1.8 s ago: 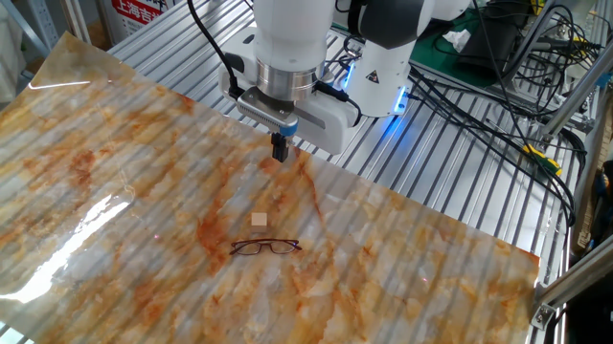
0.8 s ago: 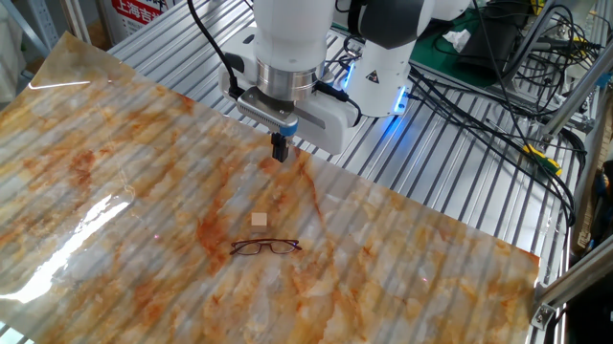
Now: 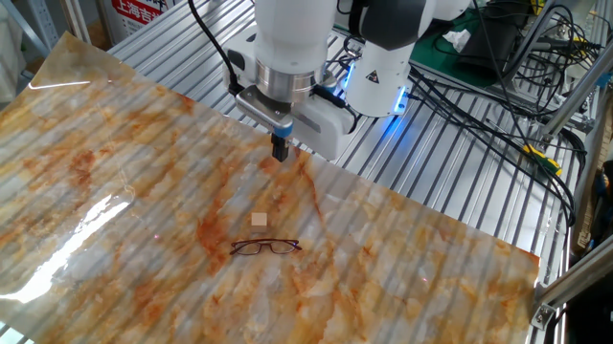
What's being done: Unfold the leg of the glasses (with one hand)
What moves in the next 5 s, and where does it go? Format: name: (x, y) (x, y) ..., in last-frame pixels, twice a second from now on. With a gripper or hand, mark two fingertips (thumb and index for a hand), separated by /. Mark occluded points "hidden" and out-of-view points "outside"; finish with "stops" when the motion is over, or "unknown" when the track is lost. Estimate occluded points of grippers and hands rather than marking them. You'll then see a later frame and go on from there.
human hand: outside outside outside outside (354, 282)/(347, 265) (327, 259)/(320, 245) (323, 248)/(314, 235) (325, 246)/(316, 233) (322, 246)/(311, 233) (314, 248)/(304, 236) (304, 253)/(296, 244)
gripper: (279, 157)/(279, 158) (280, 158)/(280, 158) (291, 169)/(291, 169) (295, 179)/(295, 179) (294, 185)/(294, 185) (294, 185)/(294, 185) (297, 186)/(297, 186) (296, 186)/(296, 186) (297, 188)/(297, 188) (298, 201)/(298, 201) (300, 217)/(300, 217)

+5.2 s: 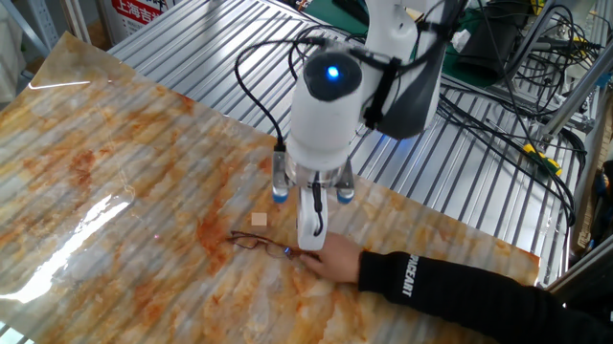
human hand: (300, 256)/(293, 249) (292, 270)/(282, 264) (306, 286)/(296, 276) (322, 306)/(314, 290) (378, 340)/(371, 327) outside outside outside outside outside outside
gripper: (301, 224)/(301, 224) (300, 234)/(300, 234) (291, 237)/(291, 237) (287, 238)/(287, 238) (282, 240)/(282, 240) (275, 247)/(275, 247) (270, 254)/(270, 254) (270, 254)/(270, 254) (270, 254)/(270, 254) (266, 249)/(275, 260) (253, 245)/(285, 275)

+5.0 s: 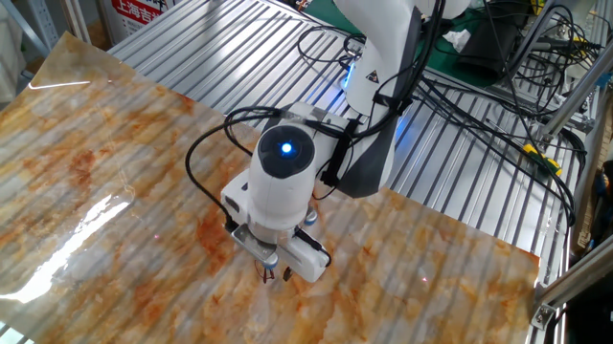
gripper: (253, 245)/(285, 275) (249, 254)/(286, 277) (250, 255)/(287, 277) (250, 259)/(287, 280) (250, 259)/(287, 280) (249, 264)/(286, 285) (249, 265)/(286, 285) (249, 265)/(286, 285) (249, 265)/(286, 285) (268, 274)/(268, 274) (270, 265)/(270, 265)

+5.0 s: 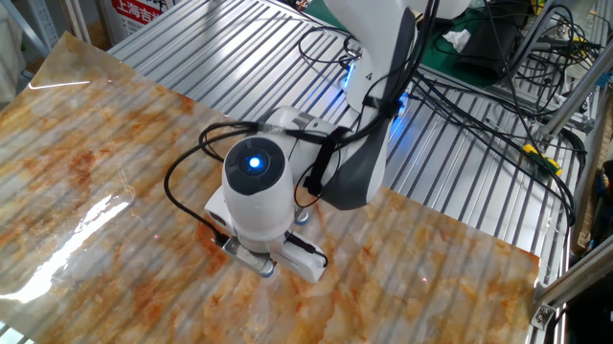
dark red-framed glasses: hidden hidden (289, 237) (291, 240) (294, 245) (296, 251) (297, 260) (298, 266) (299, 271) (300, 272) (285, 290)
gripper: (270, 265)/(270, 265) (275, 257)/(275, 257) (281, 259)/(281, 259) (279, 264)/(279, 264) (277, 266)/(277, 266) (272, 270)/(272, 270) (269, 271)/(269, 271) (271, 278)/(271, 278) (273, 282)/(273, 282) stops

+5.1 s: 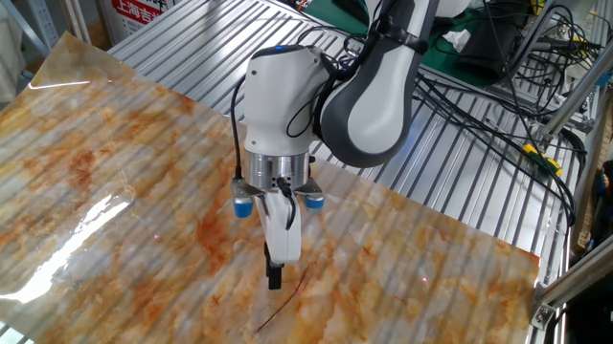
dark red-framed glasses: (282, 294) (267, 285) (267, 285) (267, 285) (267, 285) (267, 285) (268, 286) (271, 291) (266, 291) stops
human hand: outside outside outside outside outside (328, 302)/(315, 289) (298, 288)/(292, 273) (295, 288)/(289, 273) (292, 286)/(286, 271) (287, 287)/(282, 273) (289, 294)/(285, 280)
gripper: (274, 283)/(274, 283) (274, 283)/(274, 283) (272, 276)/(276, 291) (269, 270)/(281, 303) (264, 270)/(286, 307) (258, 272)/(287, 308) (249, 269)/(280, 303) (243, 266)/(275, 296) stops

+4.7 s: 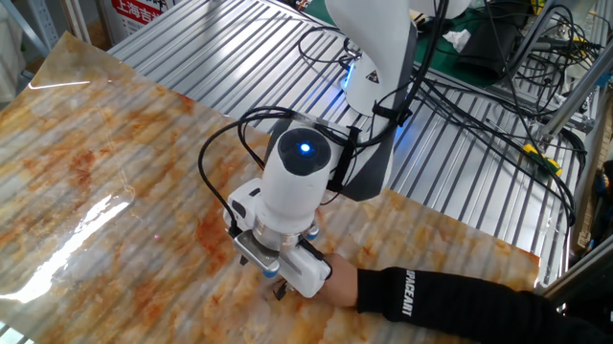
dark red-framed glasses: (269, 288) (262, 293) (262, 289) (262, 284) (262, 280) (264, 282) (268, 285) (272, 284) (276, 278) (282, 271) (284, 267)
human hand: (286, 287)/(282, 273) (291, 298)/(287, 285) outside outside outside outside outside outside outside outside outside
gripper: (246, 265)/(278, 295) (244, 264)/(276, 293) (245, 260)/(276, 292) (253, 259)/(280, 295) (253, 259)/(280, 295) (253, 259)/(280, 295) (276, 281)/(276, 282) (283, 277)/(283, 277) (284, 271)/(284, 271) (285, 259)/(285, 259) (285, 250)/(285, 250)

